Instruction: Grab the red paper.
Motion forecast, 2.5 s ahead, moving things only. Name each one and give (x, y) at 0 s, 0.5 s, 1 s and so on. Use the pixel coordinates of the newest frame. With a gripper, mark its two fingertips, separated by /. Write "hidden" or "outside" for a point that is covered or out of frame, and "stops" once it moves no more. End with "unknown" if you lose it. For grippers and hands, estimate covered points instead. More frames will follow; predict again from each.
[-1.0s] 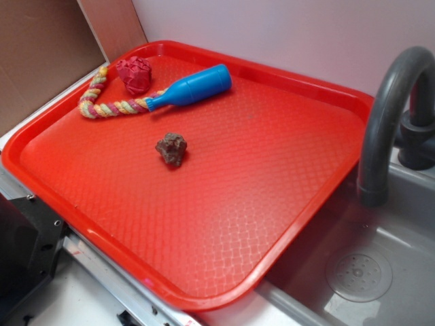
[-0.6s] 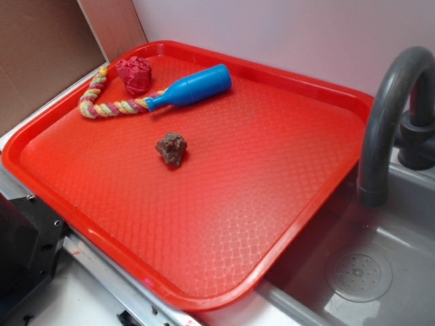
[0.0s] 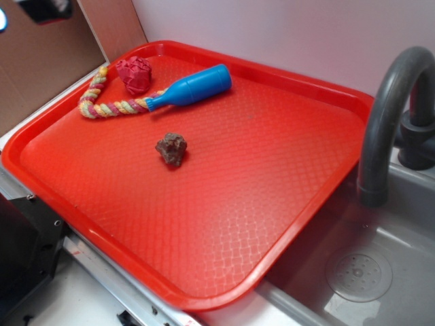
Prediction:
robot's right gripper: (13, 26)/(65, 15) (67, 30)/(115, 11) (97, 53)/(139, 34) (114, 76)/(152, 60) (127, 89)/(162, 76) (129, 86)/(155, 77)

